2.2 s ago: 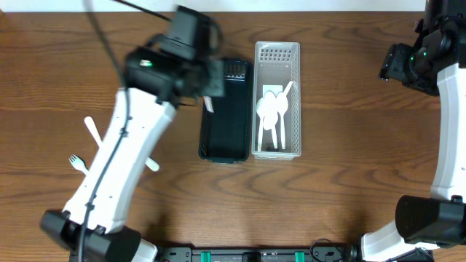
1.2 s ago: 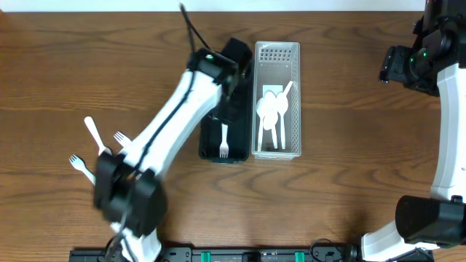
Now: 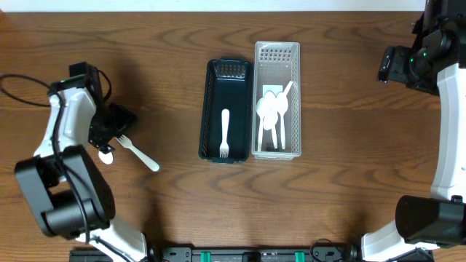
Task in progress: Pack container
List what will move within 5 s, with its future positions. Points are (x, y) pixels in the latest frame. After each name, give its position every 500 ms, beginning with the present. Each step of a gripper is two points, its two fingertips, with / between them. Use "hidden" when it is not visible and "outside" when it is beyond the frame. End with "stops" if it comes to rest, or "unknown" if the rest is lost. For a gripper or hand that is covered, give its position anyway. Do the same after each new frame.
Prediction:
white plastic fork: (137, 151) (137, 151) (137, 151) (137, 151) (139, 150) (147, 154) (171, 148) (198, 140) (225, 132) stops
robot's left gripper: (114, 147)/(132, 128) (124, 152)/(142, 134) (126, 146)/(144, 130) (129, 151)/(143, 139) (137, 149)/(140, 146) (142, 152)/(144, 151) (198, 105)/(200, 105) (223, 122)/(231, 122) (205, 95)/(229, 101) (73, 100)/(110, 88) (77, 155)/(101, 135)

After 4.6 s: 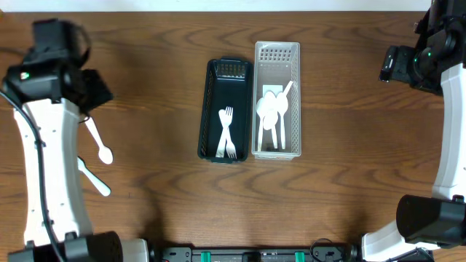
white plastic spoon: (99, 141) (99, 141) (99, 141) (100, 141) (100, 141) (100, 141) (141, 113) (207, 61) hidden (237, 104) (237, 104)
robot's left gripper: (61, 110)/(95, 94) (82, 159)/(106, 139) (93, 164)/(115, 145) (99, 158)/(114, 144) (103, 154)/(112, 146) (104, 155)/(111, 148) (121, 133)/(130, 128) (215, 97)/(226, 98) (218, 122)/(231, 123) (193, 96)/(218, 99) (42, 137)/(72, 115)

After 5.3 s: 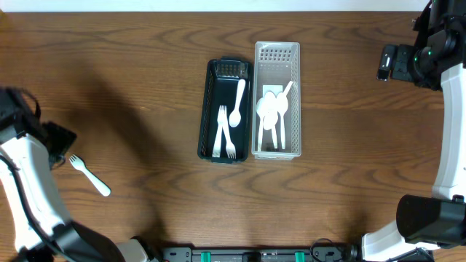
pale mint plastic fork: (90, 175) (90, 175) (90, 175) (90, 175) (90, 175) (98, 169) (142, 139) (186, 110) (216, 122) (221, 134) (222, 135)
robot's left gripper: (42, 170)/(63, 143) (65, 181)/(84, 157) (65, 172)/(84, 151) (68, 172)/(88, 152) (74, 166)/(82, 157) (79, 166)/(85, 160) (93, 159)/(99, 154) (167, 74)/(175, 73) (221, 102)/(228, 102) (217, 110)/(233, 112) (134, 37)/(180, 34)
robot's right gripper: (383, 70)/(427, 78) (383, 71)/(427, 79) (383, 71)/(427, 80) (382, 72)/(426, 81) (382, 73)/(426, 82) (383, 73)/(427, 82) (384, 71)/(429, 80) (384, 70)/(429, 79) (384, 71)/(429, 80) (387, 69)/(427, 78) (358, 1)/(402, 8)

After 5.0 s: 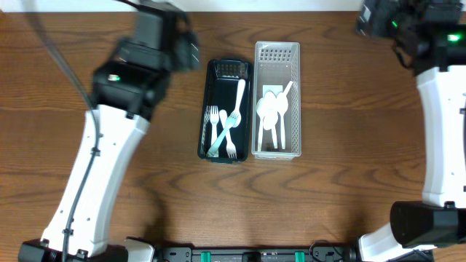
robot's left gripper: (134, 37)/(180, 34) (61, 30)/(106, 21) (98, 90)/(142, 88) (109, 144)/(151, 142) (108, 145)/(151, 142) (108, 145)/(151, 142) (108, 145)/(151, 142) (108, 145)/(151, 142) (108, 145)/(151, 142) (108, 145)/(151, 142) (112, 150)/(155, 149)
robot's right gripper: (358, 1)/(402, 8) outside (358, 39)/(402, 47) (350, 123)/(391, 127) (344, 140)/(384, 142) (340, 175)/(378, 176) (343, 175)/(382, 176) (339, 146)/(382, 143) (334, 148)/(375, 143) stops

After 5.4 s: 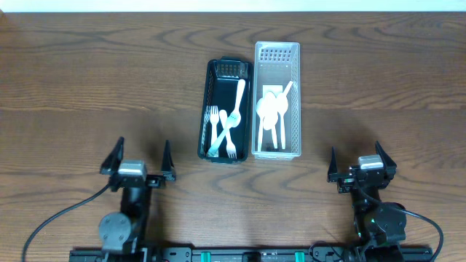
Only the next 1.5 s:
robot's left gripper: (123, 138)/(166, 142) (135, 145)/(174, 151) stops

